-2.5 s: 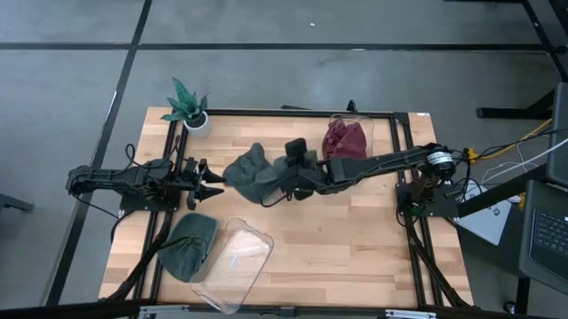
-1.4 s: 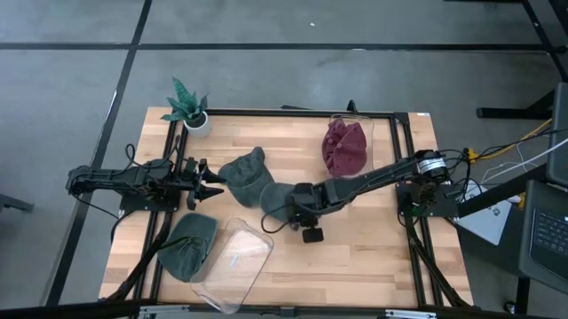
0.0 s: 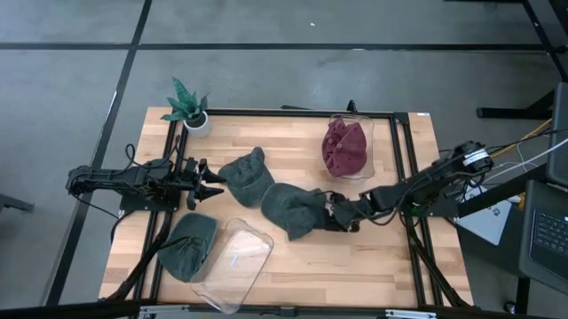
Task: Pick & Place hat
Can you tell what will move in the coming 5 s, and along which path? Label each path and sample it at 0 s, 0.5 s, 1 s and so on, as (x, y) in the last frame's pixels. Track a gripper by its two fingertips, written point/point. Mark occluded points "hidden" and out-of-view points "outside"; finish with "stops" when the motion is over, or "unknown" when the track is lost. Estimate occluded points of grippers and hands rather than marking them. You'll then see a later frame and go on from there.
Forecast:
dark green cap: (295, 209) (293, 210) (291, 208) (290, 206) (290, 199) (294, 198) (305, 210) (305, 216) (302, 218) (301, 216) (292, 217)
robot's right gripper: (313, 227)/(324, 229) (306, 219)/(317, 225) (301, 212)/(309, 218) (304, 211)/(307, 213) (307, 201)/(308, 201) (307, 195)/(307, 195) (306, 200)/(306, 200) (303, 207)/(303, 206) (306, 212)/(306, 212) (306, 206)/(306, 206) (304, 197)/(304, 197)

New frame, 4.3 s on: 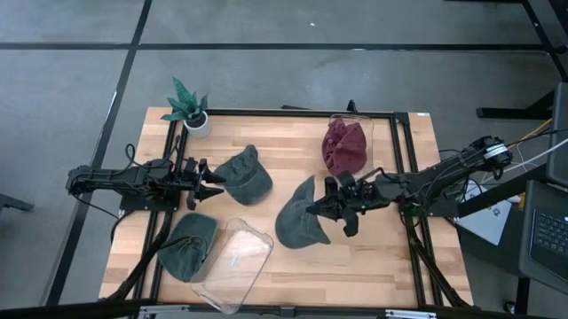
dark green cap: (301, 217) (301, 215) (280, 221) (257, 231) (243, 247) (241, 253) (242, 256) stops
robot's right gripper: (306, 208)/(306, 208) (306, 202)/(306, 202) (293, 200)/(293, 199) (256, 222)/(256, 222) (235, 241)/(235, 241) (240, 253)/(240, 253) (244, 253)/(245, 252) (253, 273)/(256, 263) (279, 283)/(281, 268) (271, 245)/(276, 235) (271, 239)/(276, 229)

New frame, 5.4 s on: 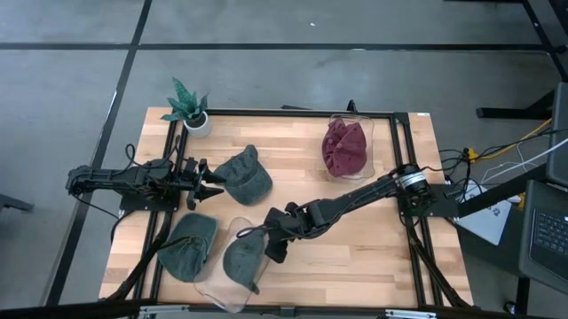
dark green cap: (244, 259) (265, 247) (284, 226) (289, 221) (291, 221) (291, 221) (289, 226) (289, 229) stops
clear plastic container: (236, 264) (260, 249) (282, 226) (287, 221) stops
robot's right gripper: (270, 240)/(275, 230) (290, 220)/(294, 209) (316, 190)/(320, 179) (322, 202)/(328, 191) (314, 239)/(314, 232) (308, 241)/(308, 239) (287, 244)/(286, 241) (288, 257)/(288, 254) (294, 263)/(294, 261) (290, 235)/(290, 233) (296, 238)/(296, 236)

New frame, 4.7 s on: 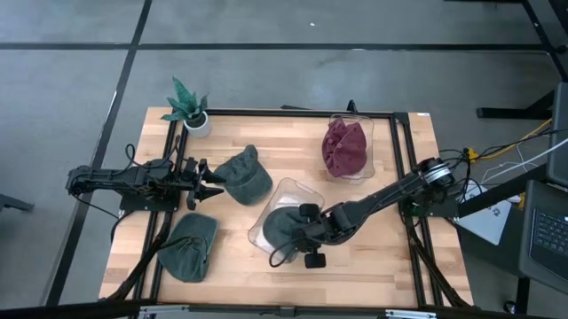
robot's right gripper: (300, 240)/(299, 238) (297, 236)/(297, 233) (317, 209)/(316, 206) (331, 202)/(331, 200) (353, 206)/(352, 204) (363, 202)/(362, 200) (367, 202)/(366, 200) (361, 208)/(360, 206) stops

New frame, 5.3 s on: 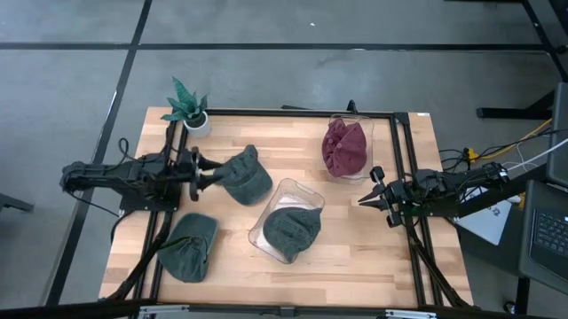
dark green cap: (244, 175) (244, 175) (244, 175) (244, 175) (244, 175) (245, 175) (247, 176) (253, 182) (259, 188) stops
robot's left gripper: (224, 166)/(225, 176) (237, 160)/(239, 173) (239, 152)/(242, 163) (240, 160)/(237, 171) (244, 161)/(239, 170) (242, 167)/(239, 175) (242, 172)/(242, 172) (256, 177)/(256, 177) (248, 187)/(248, 188) (236, 171)/(234, 181) (241, 176)/(238, 186)

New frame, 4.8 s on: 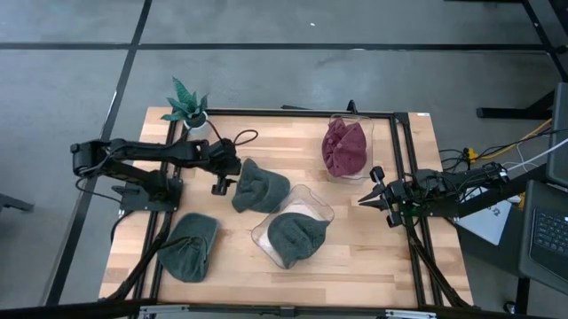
dark green cap: (259, 188) (259, 188) (260, 188) (261, 186) (261, 181) (262, 176) (262, 178) (265, 184) (281, 198) (297, 211) (300, 219)
robot's left gripper: (239, 171)/(237, 182) (242, 178)/(239, 188) (242, 183)/(240, 188) (242, 188)/(242, 190) (245, 175)/(246, 175) (252, 168)/(253, 168) (255, 167)/(255, 167) (252, 178)/(252, 177) (271, 194)/(271, 194) (295, 204)/(295, 204) (297, 216)/(298, 216)

